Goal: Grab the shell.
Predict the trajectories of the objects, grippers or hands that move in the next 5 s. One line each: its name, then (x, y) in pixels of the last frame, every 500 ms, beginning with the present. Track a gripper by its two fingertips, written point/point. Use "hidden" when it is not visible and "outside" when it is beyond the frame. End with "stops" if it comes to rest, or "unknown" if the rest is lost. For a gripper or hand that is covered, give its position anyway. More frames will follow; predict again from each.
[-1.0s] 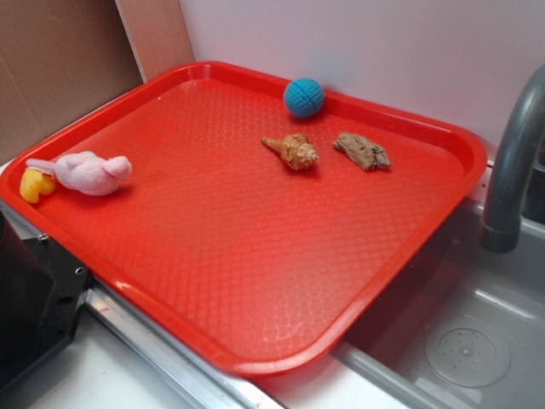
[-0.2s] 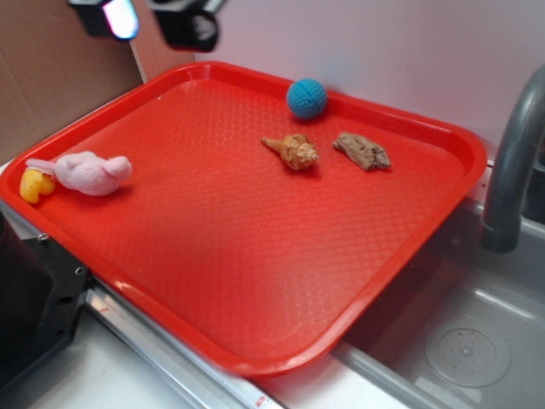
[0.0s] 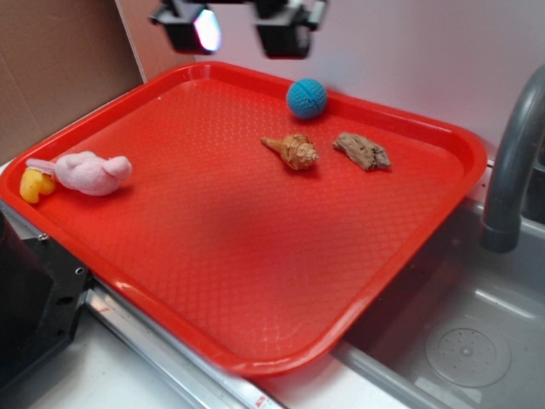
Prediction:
brown spiral seashell: (293, 151) (293, 151) (293, 151) (312, 141) (301, 141) (285, 137) (284, 137) (284, 137) (285, 135) (271, 119) (241, 96)
piece of driftwood: (362, 151) (362, 151) (362, 151) (378, 145) (376, 144) (376, 144) (376, 144) (376, 144) (379, 145) stops
robot's right gripper: (214, 59)/(283, 60) (271, 101)/(340, 104) (266, 122)/(333, 126) (283, 167)/(346, 170) (280, 166)/(320, 169) (250, 127)/(268, 128) (232, 115)/(266, 117) (235, 136)/(294, 140) (264, 149)/(321, 152) (273, 144)/(317, 147) (231, 108)/(278, 110)

